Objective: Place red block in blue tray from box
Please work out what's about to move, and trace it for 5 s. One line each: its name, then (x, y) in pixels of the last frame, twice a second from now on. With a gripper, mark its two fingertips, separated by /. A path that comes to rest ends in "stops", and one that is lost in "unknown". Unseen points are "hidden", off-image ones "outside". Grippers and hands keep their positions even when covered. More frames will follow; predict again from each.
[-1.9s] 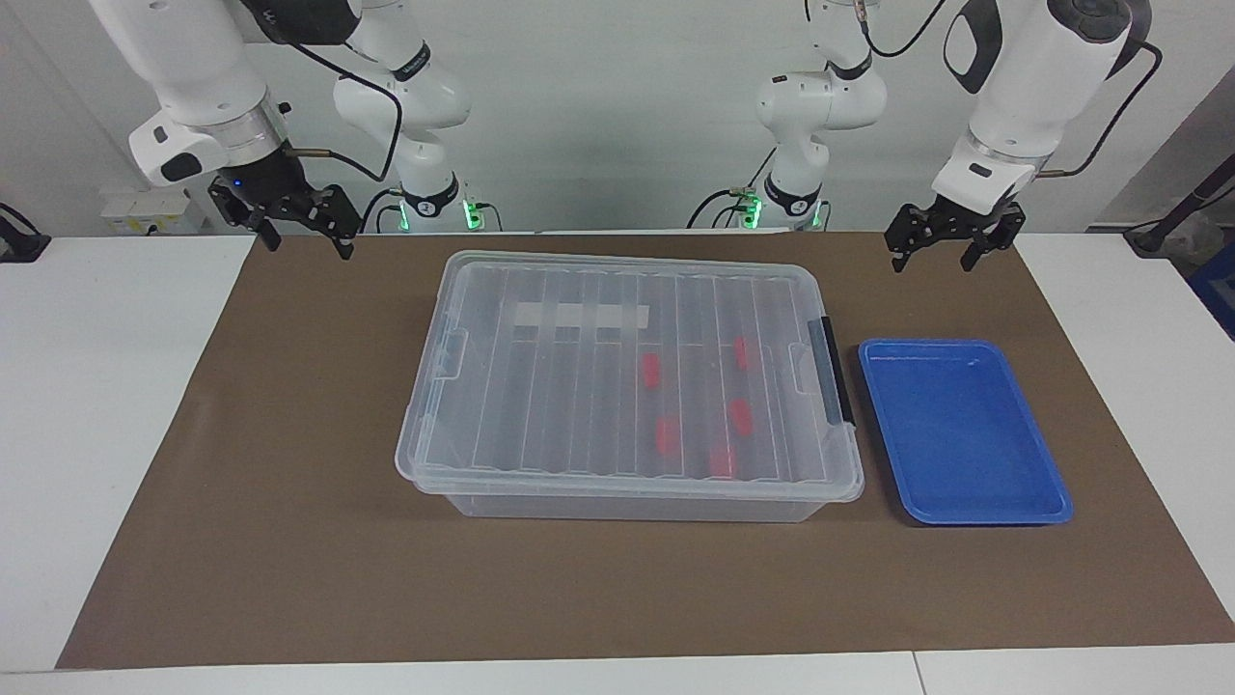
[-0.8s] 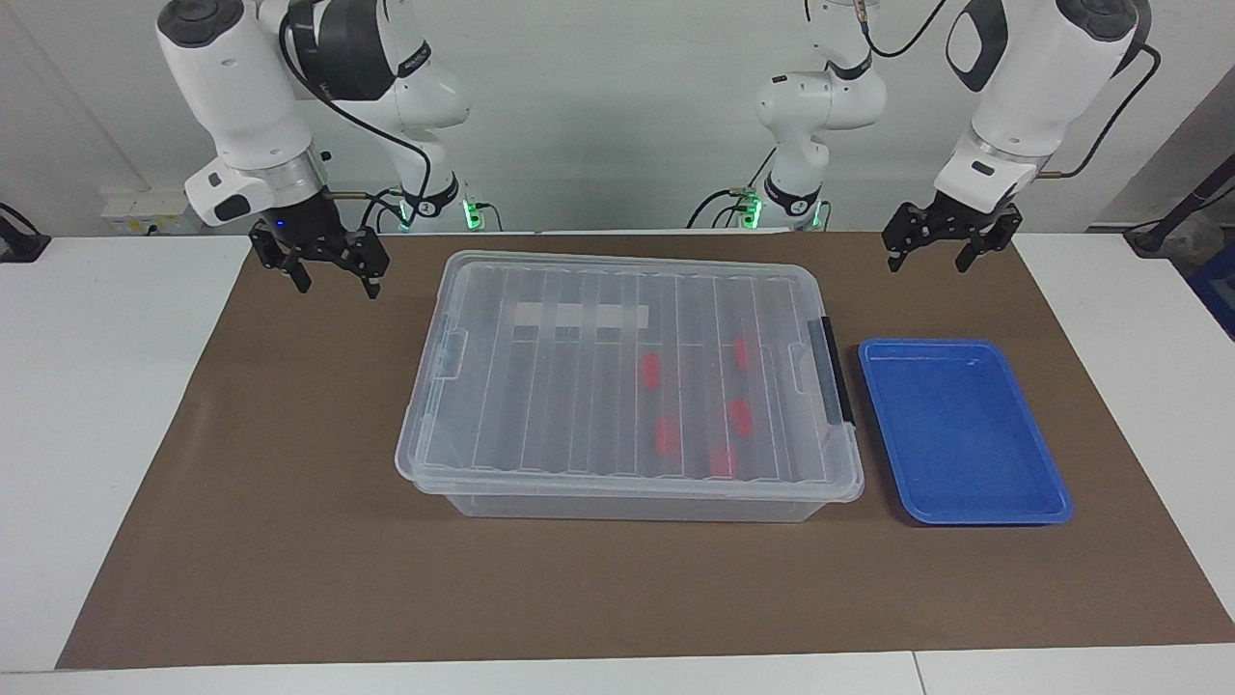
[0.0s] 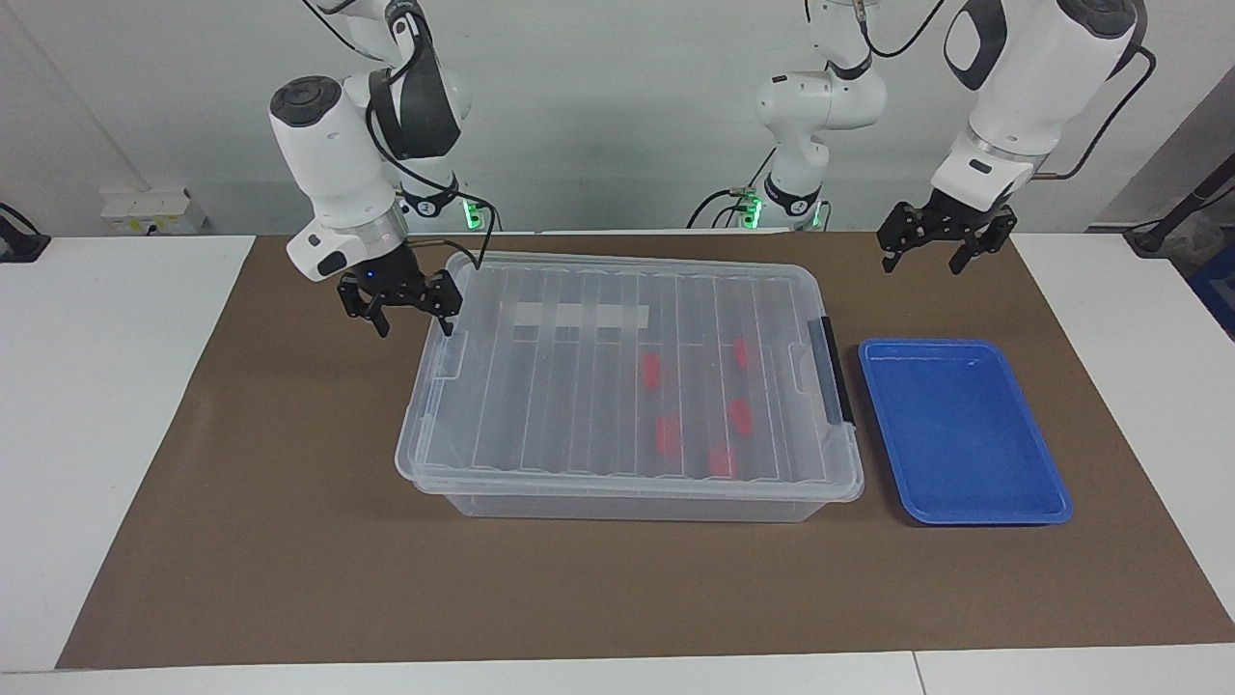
clear plastic box lid: (629, 369) (629, 369) (615, 368) (568, 366) (511, 364) (462, 363) stops
robot's left gripper: (892, 267)/(955, 267) (894, 269)/(957, 269) (887, 277)/(948, 274) (863, 288)/(923, 286) (787, 317)/(841, 310) (741, 373)/(790, 360) (731, 400)/(778, 390) (715, 421)/(757, 414) (720, 422)/(753, 417) (722, 423)/(755, 418) (731, 425)/(750, 422)
robot's right gripper: (386, 331)/(445, 331) (386, 336)/(443, 336) (374, 336)/(431, 337) (313, 340)/(370, 340) (273, 339)/(331, 338) (226, 334)/(287, 331) (217, 332)/(278, 329) (229, 306)/(291, 307) (258, 277)/(323, 288) (252, 260)/(321, 276) (273, 255)/(338, 268)

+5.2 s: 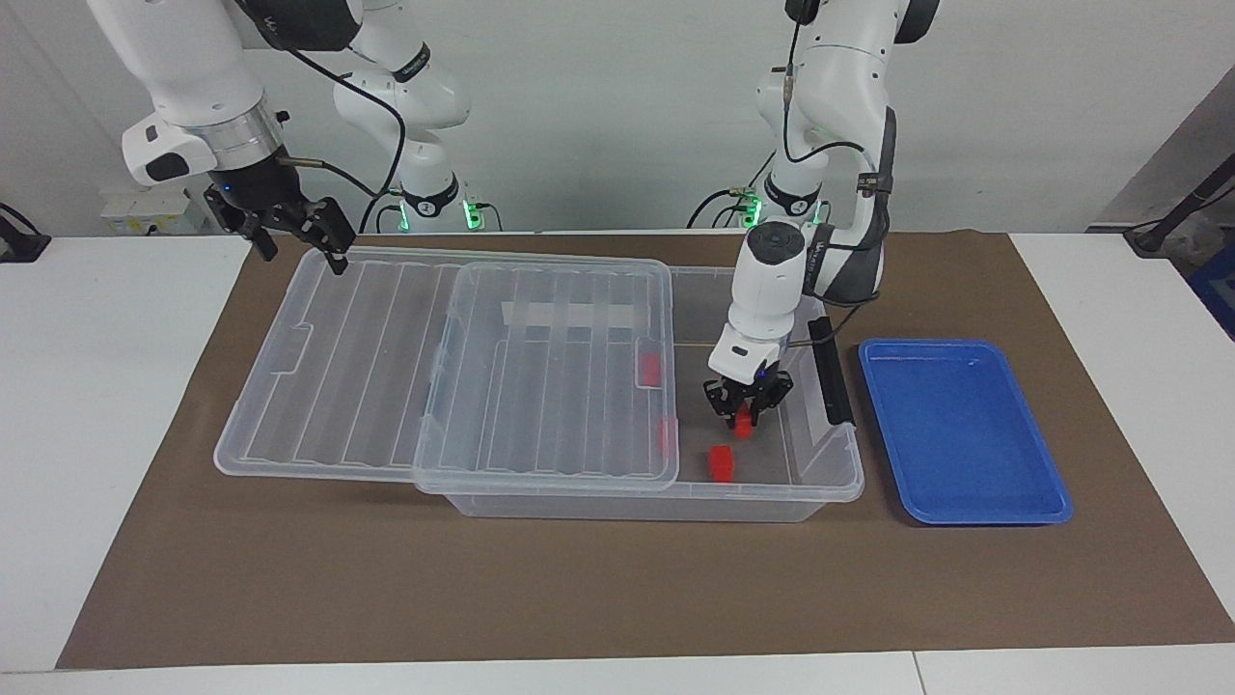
clear plastic box lid: (459, 363) (459, 363) (459, 363) (459, 363) (459, 363) (459, 363) (460, 363) (468, 363) (521, 365) (578, 368) (614, 369)
red block: (743, 419) (768, 401) (860, 335) (969, 353) (988, 382) (1006, 403) (966, 429) stops
robot's left gripper: (734, 426)/(753, 423) (763, 393)/(783, 387) (847, 334)/(870, 329) (964, 356)/(988, 354) (1005, 382)/(1029, 381) (986, 415)/(1007, 414) (958, 430)/(978, 429) (952, 430)/(984, 428) (953, 423)/(995, 421) (953, 373)/(1004, 373) (962, 290)/(1031, 289)
robot's right gripper: (274, 255)/(339, 268) (277, 257)/(343, 270) (279, 258)/(344, 270) (278, 259)/(346, 266) (262, 294)/(292, 299) (258, 315)/(258, 316) (260, 330)/(260, 330) (267, 342)/(267, 342) (321, 346)/(321, 346) (385, 337)/(386, 337) (416, 333)/(417, 332)

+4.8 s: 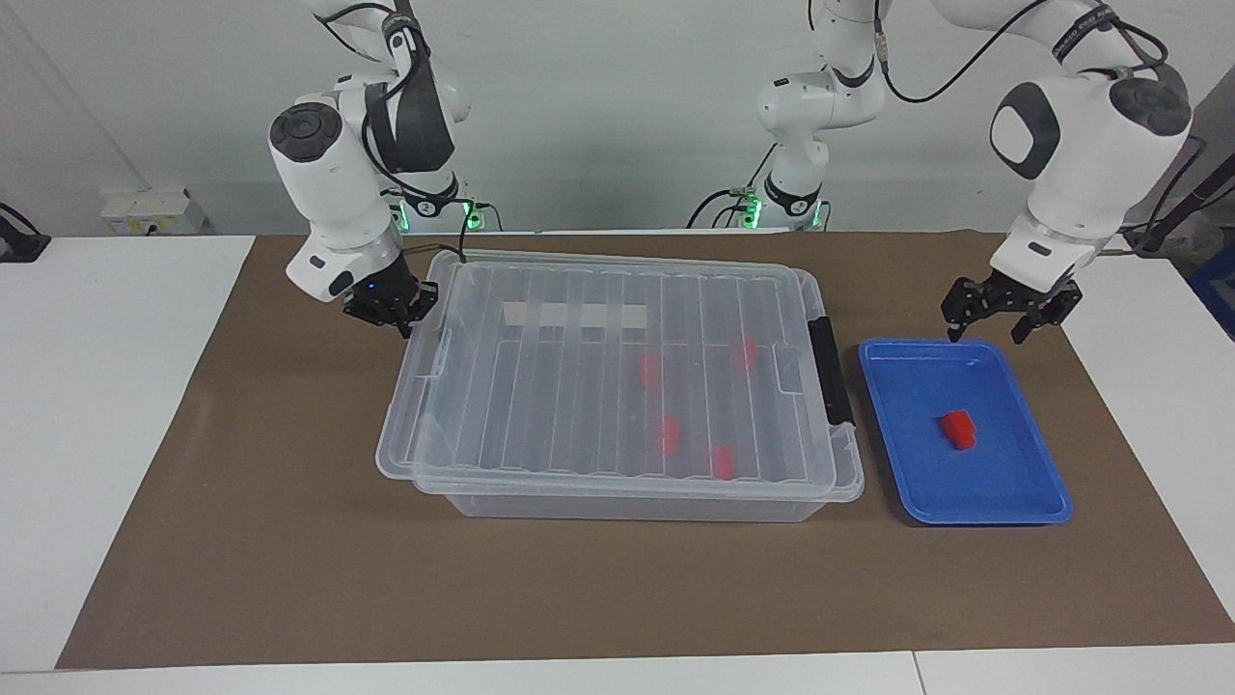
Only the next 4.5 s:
clear plastic box lid: (610, 369) (619, 369) (631, 371) stops
robot's left gripper: (959, 335)/(1019, 336) (954, 275)/(1024, 275) (937, 267)/(1006, 268) (893, 258)/(959, 257) (904, 256)/(969, 254) stops
robot's right gripper: (406, 334)/(407, 334) (417, 332)/(417, 332) (428, 332)/(429, 332) (412, 320)/(417, 320) (331, 290)/(382, 298) (271, 264)/(333, 279) (269, 248)/(336, 259) stops

